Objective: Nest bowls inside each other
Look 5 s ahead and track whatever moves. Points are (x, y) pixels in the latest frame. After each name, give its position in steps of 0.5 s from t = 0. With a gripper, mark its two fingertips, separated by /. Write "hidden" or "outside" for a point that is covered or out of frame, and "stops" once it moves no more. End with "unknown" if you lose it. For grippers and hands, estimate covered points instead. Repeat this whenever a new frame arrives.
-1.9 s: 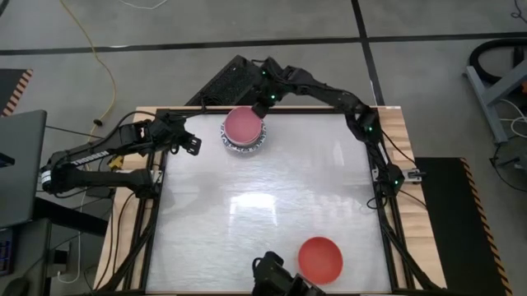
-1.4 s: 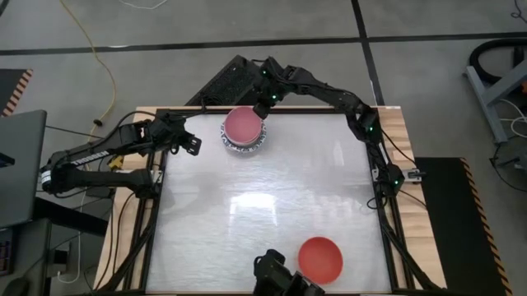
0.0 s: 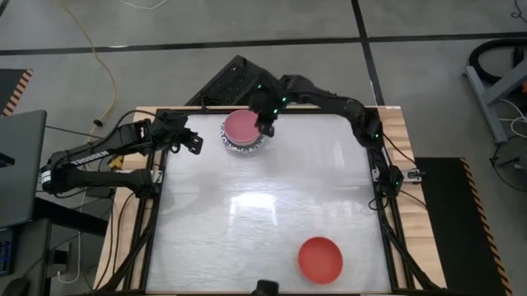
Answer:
robot's left gripper: (192, 129)/(198, 133) (192, 130)/(198, 133) (192, 130)/(198, 134) (192, 130)/(198, 134) (192, 130)/(198, 134) (195, 131)/(200, 134) (204, 126)/(209, 130) stops
robot's right gripper: (256, 125)/(256, 125) (248, 138)/(248, 138) (249, 139)/(249, 139) (250, 142)/(250, 142) (251, 136)/(251, 136) (279, 124)/(279, 124) (330, 114)/(330, 114) (374, 98)/(375, 98) (383, 96)/(383, 95) (363, 118)/(363, 117) (336, 149)/(336, 149)

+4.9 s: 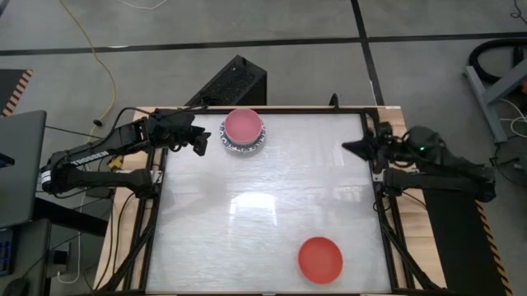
robot's right gripper: (338, 144)/(338, 144) (329, 166)/(329, 166) (321, 190)/(321, 190) (325, 207)/(325, 207) (332, 221)/(333, 221) (334, 230)/(338, 227) (326, 232)/(330, 231) (331, 232)/(335, 228) (330, 240)/(335, 233) (331, 243)/(336, 236) (328, 240)/(333, 233)

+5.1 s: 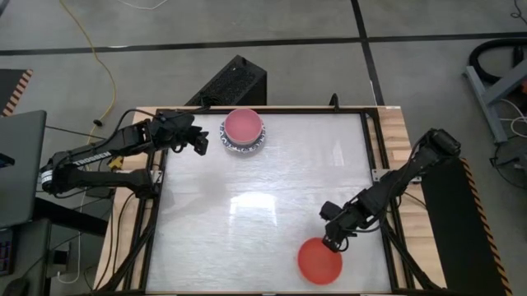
red bowl: (320, 261) (320, 261) (320, 261) (320, 261) (320, 261) (320, 261) (322, 260) (323, 262) (322, 261) (321, 244) (317, 229)
robot's right gripper: (328, 240)/(333, 233) (329, 243)/(333, 235) (327, 242)/(331, 234) (327, 242)/(331, 234) (327, 242)/(330, 235) (327, 243)/(330, 235) (331, 255)/(335, 248) (331, 257)/(331, 256) (325, 250)/(326, 249) (323, 233)/(323, 232) (318, 218)/(318, 217)

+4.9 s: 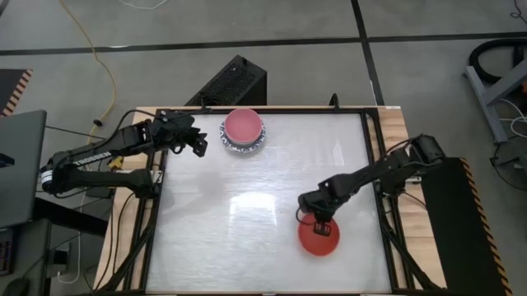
red bowl: (319, 234) (308, 209) (297, 184) (287, 160) (275, 141) (255, 129) (243, 122) (243, 122) (243, 124) stops
robot's right gripper: (319, 222)/(319, 221) (314, 206)/(314, 205) (299, 184)/(300, 183) (284, 151)/(285, 150) (273, 130)/(273, 130) (254, 122)/(254, 121) (250, 117)/(250, 116) (252, 112)/(253, 112) (252, 115)/(253, 115) (251, 125)/(251, 125) (252, 125)/(254, 123)

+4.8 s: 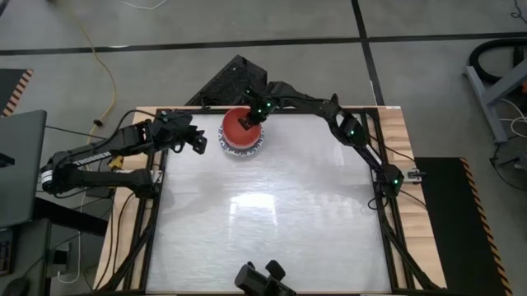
robot's right gripper: (252, 124)/(253, 124) (250, 126)/(255, 123) (248, 121)/(253, 117) (248, 123)/(253, 119) (249, 117)/(253, 112) (246, 110)/(251, 103) (251, 102)/(252, 101) (248, 114)/(248, 114) (249, 116)/(249, 116) stops

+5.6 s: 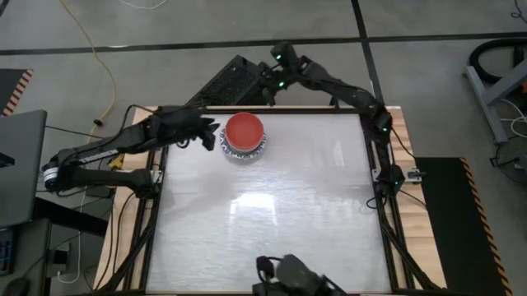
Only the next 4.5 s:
robot's left gripper: (212, 120)/(216, 124) (238, 123)/(238, 123) (235, 136)/(235, 136) (233, 136)/(233, 136) (231, 123)/(231, 123) (211, 102)/(211, 102) (210, 119)/(210, 119) (204, 128)/(204, 128) (209, 135)/(209, 135) (209, 144)/(209, 144)
robot's right gripper: (244, 101)/(244, 100) (273, 83)/(273, 83) (284, 81)/(284, 81) (283, 85)/(283, 85) (288, 92)/(288, 92) (334, 99)/(334, 99) (322, 117)/(322, 117) (324, 145)/(324, 145) (367, 136)/(367, 136) (341, 147)/(341, 147)

